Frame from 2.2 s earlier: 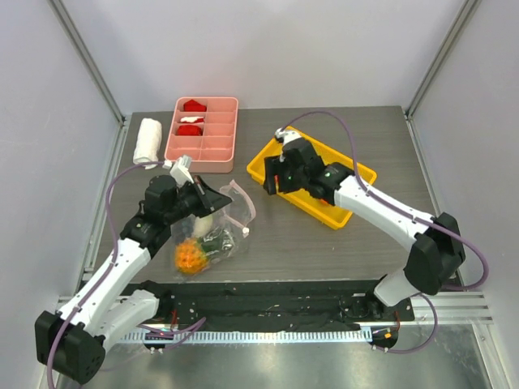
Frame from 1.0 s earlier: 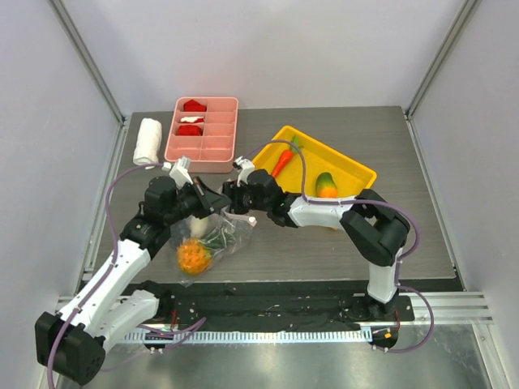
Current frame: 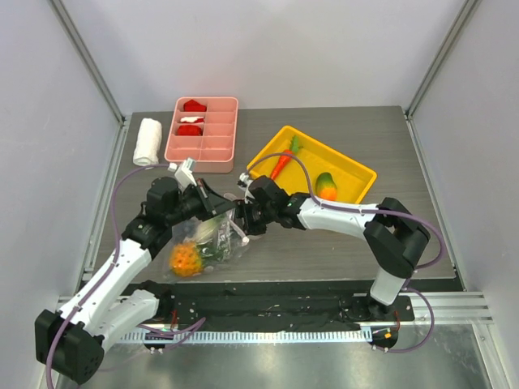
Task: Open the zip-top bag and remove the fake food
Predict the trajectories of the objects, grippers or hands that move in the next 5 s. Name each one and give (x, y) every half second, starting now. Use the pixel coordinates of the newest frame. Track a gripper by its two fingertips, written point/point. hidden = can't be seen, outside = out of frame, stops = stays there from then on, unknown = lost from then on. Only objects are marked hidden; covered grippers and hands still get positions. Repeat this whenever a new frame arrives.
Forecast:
clear zip-top bag: (206, 241) (197, 241) (195, 241) (205, 226) (223, 216) (242, 208) (246, 211) (237, 204) (232, 203) (230, 203) (226, 201)
toy pineapple: (195, 256) (185, 255) (183, 254) (214, 224) (227, 198) (230, 180) (207, 165) (245, 123) (296, 164) (303, 170) (294, 177)
white toy radish: (208, 229) (202, 229) (200, 229) hidden hidden (257, 215) (262, 227) (260, 230) (248, 233) (237, 233) (231, 231)
robot's left gripper: (234, 203)/(234, 203) (233, 205)/(233, 205) (230, 208)/(230, 208) (216, 204)/(216, 204) (217, 196)/(217, 196) (216, 199)/(216, 199) (220, 195)/(220, 195) (205, 187)/(205, 187) (208, 182)/(208, 182) (209, 176)/(209, 176) (220, 178)/(220, 178)
robot's right gripper: (227, 239)/(239, 237) (211, 244)/(220, 247) (210, 240)/(210, 241) (217, 203)/(217, 203) (224, 182)/(224, 182) (232, 167)/(232, 167) (197, 151)/(197, 151) (277, 113)/(277, 113) (305, 154)/(306, 154) (299, 156)/(324, 158) (249, 156)/(253, 156)

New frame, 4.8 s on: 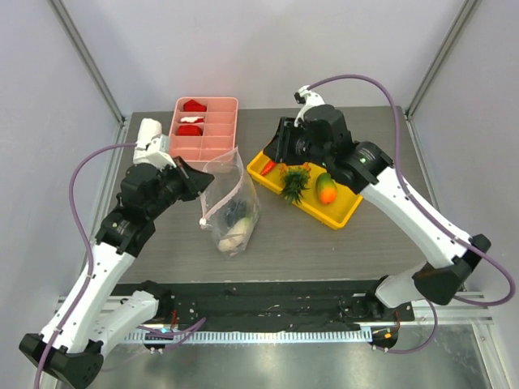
clear zip-top bag: (230, 203) (222, 199) (215, 218) (221, 223) (227, 226) (229, 223) (224, 218) (220, 219) (215, 220) (207, 223) (199, 226)
dark toy grapes: (234, 212) (228, 208) hidden hidden hidden (233, 232) (235, 223) hidden hidden hidden hidden
white toy radish: (237, 233) (225, 229) (202, 237) (203, 239) (209, 240) (212, 236) (213, 232) (210, 233) (205, 235) hidden hidden
robot's left gripper: (212, 175)/(212, 175) (206, 163)/(206, 163) (216, 184)/(216, 184) (241, 194)/(241, 194) (251, 202)/(251, 202) (254, 194)/(254, 194) (261, 187)/(261, 187) (249, 197)/(249, 197) (246, 205)/(246, 205) (246, 205)/(246, 205) (242, 210)/(242, 210)
robot's right gripper: (267, 150)/(277, 150) (238, 166)/(243, 166) (225, 169)/(230, 169) (241, 204)/(245, 206) (247, 207)/(249, 210) (249, 219)/(251, 221) (236, 219)/(243, 222) (228, 214)/(245, 216) (222, 216)/(235, 217) (210, 215)/(219, 214) (199, 219)/(207, 217)

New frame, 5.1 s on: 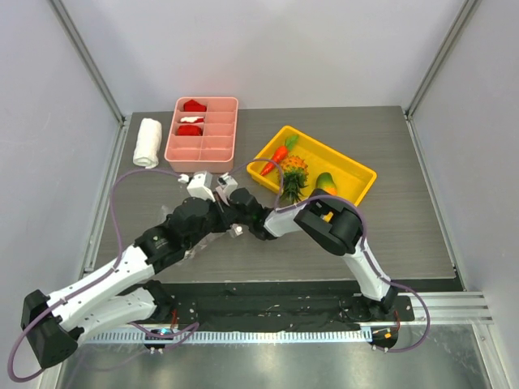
clear zip-top bag: (197, 227) (194, 227) (200, 223) (203, 225) (204, 234) (201, 240) (201, 240) (201, 234) (200, 233) (202, 232) (211, 224)
dark toy grapes: hidden hidden hidden (221, 203) hidden hidden hidden (237, 207) (283, 163) (331, 167) hidden
white toy radish: hidden hidden hidden (209, 235) (209, 243) (207, 247) (206, 251) (201, 247) (199, 247) (200, 246) (206, 241)
robot's left gripper: (238, 211)/(238, 211) (228, 215)/(228, 215) (219, 210)/(219, 210) (219, 206)/(219, 206) (227, 207)/(227, 207) (233, 209)/(233, 209) (231, 210)/(231, 210) (222, 206)/(222, 206) (225, 209)/(225, 209) (231, 209)/(231, 209) (238, 205)/(238, 205)
robot's right gripper: (194, 222)/(203, 220) (191, 224)/(194, 223) (211, 214)/(214, 212) (226, 210)/(229, 209) (220, 224)/(233, 221) (216, 227)/(229, 223) (225, 230)/(226, 230) (227, 199)/(227, 199) (298, 142)/(299, 142) (339, 158)/(340, 159) (295, 177)/(316, 175)

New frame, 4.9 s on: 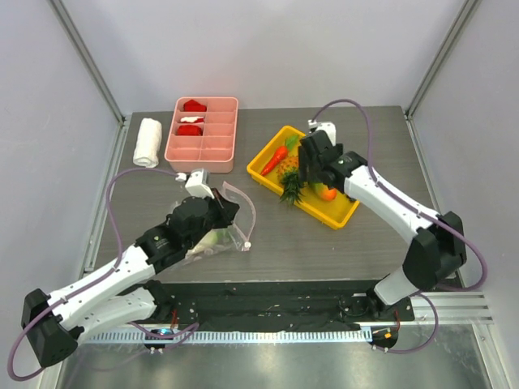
clear zip-top bag: (211, 224) (211, 224) (210, 224) (209, 227) (212, 237) (216, 245) (213, 244) (201, 239) (195, 233) (190, 216) (187, 208)
white toy radish: (206, 241) (208, 239) (205, 237) (204, 238) (207, 247) (209, 256) (207, 256) (220, 231) (286, 175) (323, 155) (319, 160)
robot's left gripper: (237, 204)/(237, 204) (241, 203)/(241, 203) (240, 204)/(240, 204) (243, 210)/(243, 210) (249, 210)/(249, 210) (253, 211)/(253, 211) (252, 213)/(252, 213) (231, 214)/(231, 214) (230, 216)/(230, 216) (218, 187)/(218, 187) (206, 192)/(232, 184)
robot's right gripper: (308, 174)/(332, 173) (248, 203)/(250, 203) (233, 224)/(238, 224) (231, 232)/(237, 233) (222, 220)/(229, 225) (225, 239)/(236, 242) (226, 242)/(227, 242) (233, 210)/(233, 210) (271, 157)/(271, 157) (344, 143)/(344, 143) (327, 147)/(338, 151)

